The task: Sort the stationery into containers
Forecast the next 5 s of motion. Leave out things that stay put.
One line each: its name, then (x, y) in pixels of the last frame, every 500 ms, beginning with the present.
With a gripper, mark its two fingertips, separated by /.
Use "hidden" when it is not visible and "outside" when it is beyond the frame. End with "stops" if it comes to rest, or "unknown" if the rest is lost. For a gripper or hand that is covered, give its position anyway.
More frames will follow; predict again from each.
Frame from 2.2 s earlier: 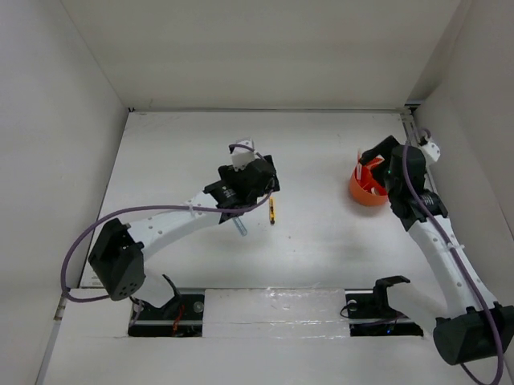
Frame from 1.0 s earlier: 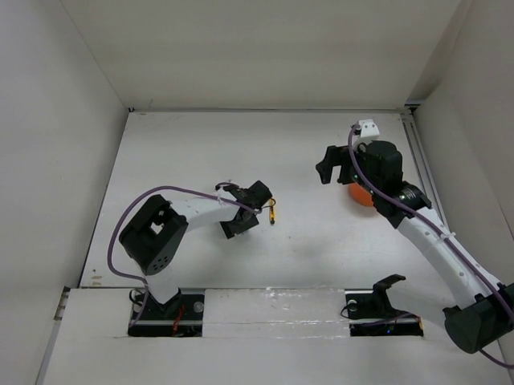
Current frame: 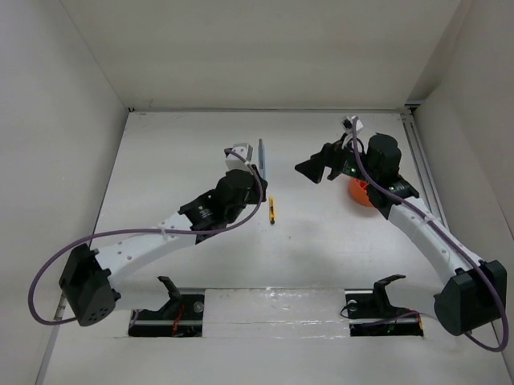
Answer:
light blue highlighter pen: (262, 160) (284, 164) (302, 160) (369, 152) (384, 163) (385, 168) (385, 168) (385, 168) (385, 168) hidden (385, 168)
yellow utility knife: (271, 210) (271, 210) (271, 210) (271, 210) (271, 210) (271, 210) (271, 210) (271, 210) (276, 204) (288, 187) (291, 187)
robot's left gripper: (262, 183)/(265, 183) (280, 185)/(282, 186) (268, 183)/(294, 192) (267, 183)/(294, 190) (276, 191)/(300, 200) (275, 195)/(300, 202) (268, 200)/(295, 202) (266, 207)/(282, 206) (276, 209)/(278, 209) (288, 184)/(290, 184) (291, 183)/(292, 184)
robot's right gripper: (295, 166)/(309, 157) (276, 168)/(289, 161) (281, 159)/(282, 159) (370, 147)/(371, 147) (387, 148)/(389, 148) (374, 150)/(398, 152) (380, 135)/(408, 135) (364, 140)/(390, 140) (356, 142)/(379, 141) (313, 168)/(328, 162) (297, 183)/(305, 175)

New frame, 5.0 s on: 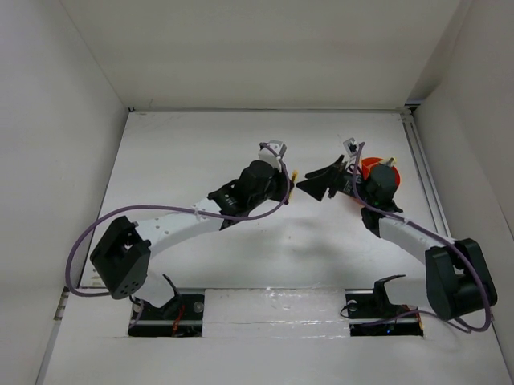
yellow utility knife: (291, 187) (289, 186) (291, 185) (292, 186) (304, 179) (337, 159) (378, 152) (383, 163) (381, 167) (379, 171) (379, 171)
robot's left gripper: (291, 183)/(292, 183) (291, 183)/(292, 184) (291, 182)/(293, 182) (292, 182)/(293, 183) (292, 182)/(293, 182) (274, 178)/(301, 186) (274, 195)/(298, 203) (277, 196)/(299, 206) (276, 197)/(299, 207) (253, 178)/(281, 176) (190, 172)/(222, 157)
robot's right gripper: (297, 183)/(305, 175) (288, 183)/(294, 178) (289, 178)/(293, 172) (291, 173)/(295, 169) (290, 169)/(290, 169) (319, 147)/(319, 147) (381, 134)/(381, 134) (390, 142)/(390, 142) (383, 146)/(397, 144) (359, 123)/(388, 118) (361, 168)/(394, 165)

